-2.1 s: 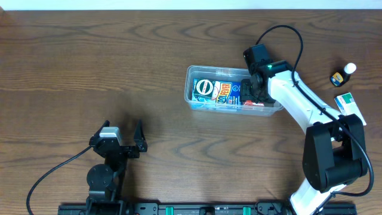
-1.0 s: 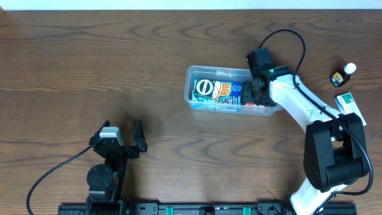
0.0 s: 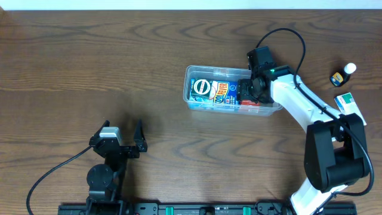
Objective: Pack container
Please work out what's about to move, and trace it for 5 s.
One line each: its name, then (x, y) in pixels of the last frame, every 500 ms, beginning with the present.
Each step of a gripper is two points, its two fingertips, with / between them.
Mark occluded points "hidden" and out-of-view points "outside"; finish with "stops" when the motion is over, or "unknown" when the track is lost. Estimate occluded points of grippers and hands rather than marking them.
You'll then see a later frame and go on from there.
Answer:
robot's right gripper: (239, 93)/(258, 95) (252, 89)/(252, 89) (248, 94)/(248, 94) (248, 92)/(250, 92) (323, 84)/(326, 85) (358, 78)/(365, 80) (358, 58)/outside (342, 61)/(372, 63) (344, 63)/(368, 65) (340, 66)/(360, 68) (343, 64)/(359, 66)

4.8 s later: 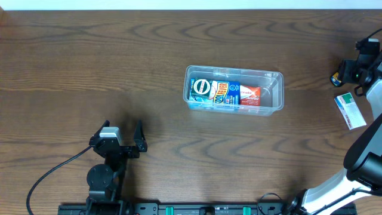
small dark bottle with white cap: (343, 75) (343, 75) (343, 75) (343, 75) (337, 71) (312, 72) (279, 85) (273, 94) (271, 96) stops
robot's right gripper: (342, 64)/(360, 66) (342, 64)/(359, 66) (345, 64)/(355, 65) (346, 64)/(354, 65) (350, 55)/(357, 56) (312, 58)/(320, 59) (280, 70)/(288, 72) (272, 75)/(280, 77) (269, 80)/(276, 82) (273, 78)/(279, 81) (271, 78)/(278, 81)

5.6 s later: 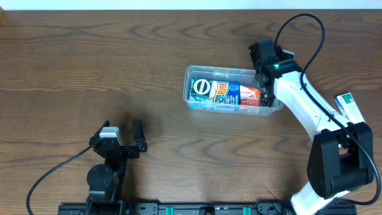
white Panadol box: (350, 111) (350, 111) (350, 111) (350, 111) (350, 111) (350, 111) (350, 111) (351, 111) (348, 107) (344, 103) (345, 103)
robot's right gripper: (268, 81)/(278, 85) (264, 84)/(278, 89) (266, 90)/(280, 94) (271, 83)/(289, 88) (294, 82)/(319, 89) (334, 92)/(365, 107) (338, 94)/(370, 102) (340, 111)/(368, 121) (332, 110)/(355, 119) (322, 106)/(347, 113) (332, 102)/(357, 110)

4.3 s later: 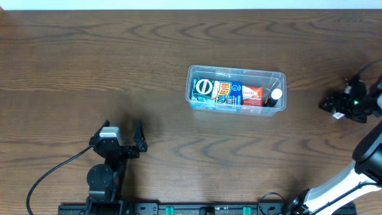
white Panadol box: (344, 103) (344, 103) (342, 101) (336, 97) (332, 93) stops
robot's right gripper: (320, 105)/(344, 113) (327, 110)/(352, 118) (329, 97)/(352, 106) (316, 91)/(339, 98) (316, 88)/(338, 96) (312, 80)/(332, 88) (312, 69)/(333, 77) (310, 66)/(331, 75) (308, 70)/(327, 81) (311, 73)/(330, 83) (316, 72)/(327, 79)

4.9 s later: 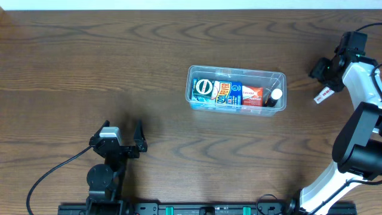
white Panadol box: (329, 91) (330, 92) (331, 92) (338, 98) stops
robot's right gripper: (314, 72)/(328, 80) (317, 74)/(324, 79) (321, 80)/(329, 85) (326, 87)/(335, 93) (335, 93)/(348, 103) (336, 90)/(353, 104) (331, 89)/(349, 103) (333, 89)/(347, 100) (333, 90)/(347, 101) (332, 92)/(345, 102) (330, 96)/(340, 103)

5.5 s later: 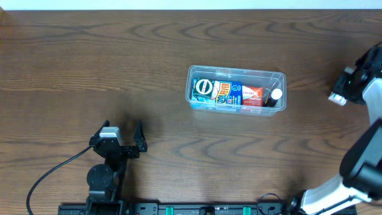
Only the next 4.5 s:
white Panadol box: (343, 87) (288, 36) (230, 66) (230, 91) stops
robot's right gripper: (339, 83)/(348, 87) (284, 46)/(292, 42) (238, 77)/(240, 70) (237, 93)/(241, 77) (237, 73)/(237, 73) (234, 76)/(234, 76) (228, 86)/(228, 86) (229, 89)/(229, 89) (232, 78)/(232, 78) (239, 83)/(239, 83)

